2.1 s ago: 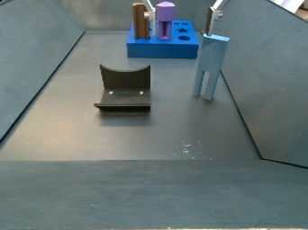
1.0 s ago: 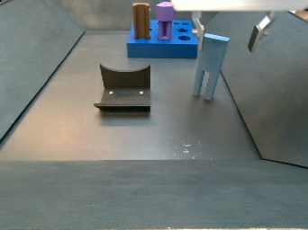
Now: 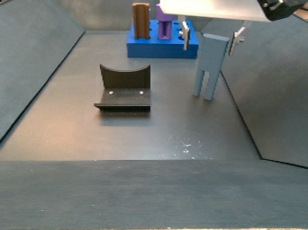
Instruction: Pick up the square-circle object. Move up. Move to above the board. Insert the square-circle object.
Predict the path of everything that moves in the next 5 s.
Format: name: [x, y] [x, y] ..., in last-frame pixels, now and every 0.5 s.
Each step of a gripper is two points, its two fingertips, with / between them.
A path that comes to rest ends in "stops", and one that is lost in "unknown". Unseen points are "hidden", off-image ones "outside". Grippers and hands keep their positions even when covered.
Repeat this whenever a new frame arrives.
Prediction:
light blue two-pronged square-circle peg: [211, 65] [211, 65] [211, 65] [211, 65] [210, 64] [209, 62] [212, 49] [216, 28] [213, 13] [205, 2] hidden
gripper: [188, 48]/[227, 53] [189, 50]/[226, 57] [193, 52]/[229, 60] [195, 53]/[230, 61] [203, 54]/[219, 57] [200, 50]/[215, 53] [203, 41]/[219, 45] [209, 17]/[225, 19] outside outside outside

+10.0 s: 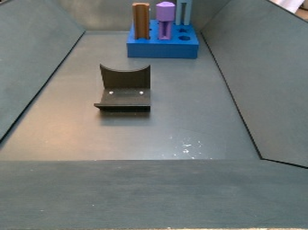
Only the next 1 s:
light blue two-pronged square-circle peg: [184, 2] [184, 4] [182, 14]
gripper: outside outside [177, 6]/[187, 6]

